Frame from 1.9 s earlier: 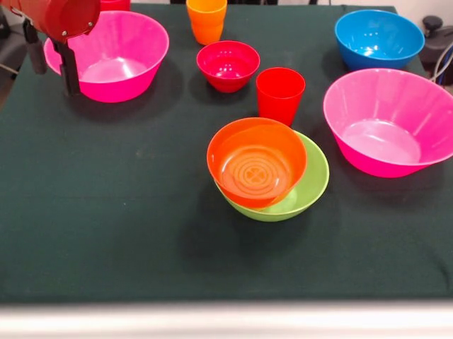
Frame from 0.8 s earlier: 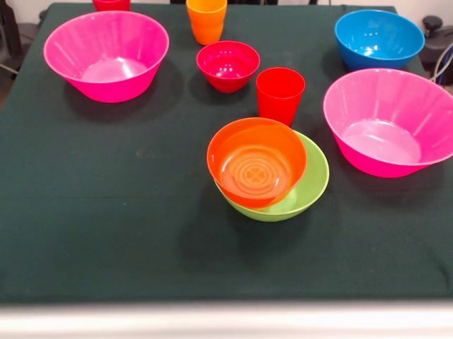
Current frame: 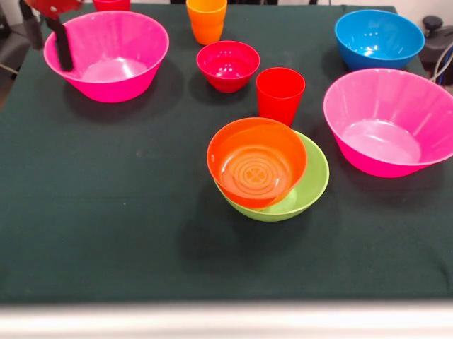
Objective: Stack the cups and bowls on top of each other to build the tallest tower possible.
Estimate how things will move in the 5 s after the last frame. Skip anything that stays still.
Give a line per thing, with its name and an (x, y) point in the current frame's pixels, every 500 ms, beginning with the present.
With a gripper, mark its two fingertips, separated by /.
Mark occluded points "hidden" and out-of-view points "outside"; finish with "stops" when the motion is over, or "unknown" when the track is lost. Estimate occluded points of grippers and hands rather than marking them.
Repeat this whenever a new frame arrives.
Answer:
gripper: (71, 73)/(49, 56) (124, 91)/(101, 76) (163, 101)/(140, 86) (204, 98)/(181, 83) (248, 83)/(224, 69) (267, 77)/(240, 64) (231, 87)/(207, 74) (228, 87)/(207, 74) (264, 84)/(241, 72) (291, 89)/(267, 78) (292, 99)/(269, 88)

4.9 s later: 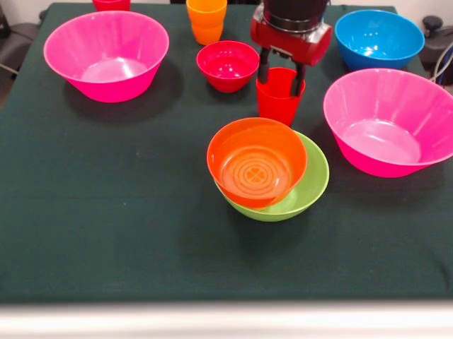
red cup: (280, 97) (284, 97) (280, 93) (283, 92) (282, 90) (276, 89) (270, 96) (259, 98) (260, 97) (268, 98) (266, 98)
gripper: (292, 97)/(268, 86) (297, 108)/(274, 98) (304, 107)/(281, 97) (308, 92)/(294, 85) (292, 80)/(292, 80) (279, 76)/(279, 76) (255, 78)/(255, 78) (222, 87)/(217, 84) (208, 86)/(186, 71) (197, 81)/(176, 67) (233, 89)/(213, 78)

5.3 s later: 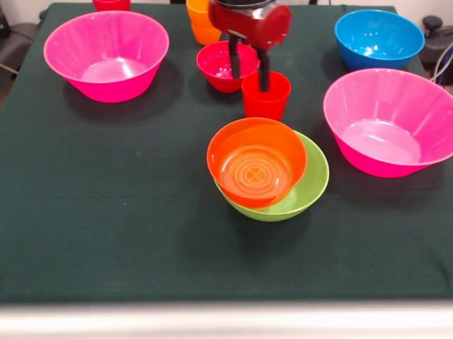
red cup: (266, 98) (266, 98) (266, 98) (266, 98) (260, 98) (260, 101) (262, 103) (262, 105) (262, 106) (269, 107) (278, 108)
gripper: (257, 91)/(237, 80) (295, 88)/(273, 78) (310, 78)/(288, 68) (290, 81)/(270, 70) (268, 93)/(248, 80) (260, 102)/(241, 89) (258, 102)/(242, 91) (251, 98)/(251, 98) (251, 98)/(251, 98) (261, 105)/(241, 92) (261, 105)/(241, 92)

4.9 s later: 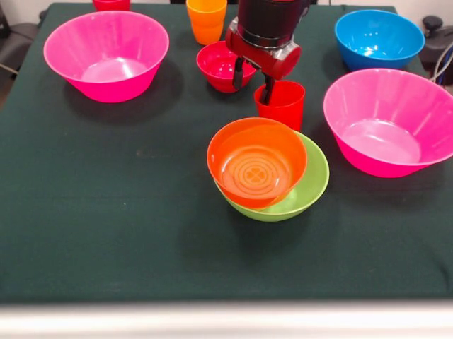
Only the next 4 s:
red cup: (280, 108) (273, 107) (265, 110) (274, 111) (274, 100) (257, 77) (240, 45) (222, 18) (189, 20)
green bowl: (271, 174) (271, 174) (273, 177) (275, 182) stops
gripper: (261, 105)/(241, 92) (254, 105)/(236, 92) (244, 103)/(244, 103) (253, 105)/(253, 105) (257, 84)/(257, 84) (239, 53)/(239, 53) (218, 19)/(218, 19) outside outside

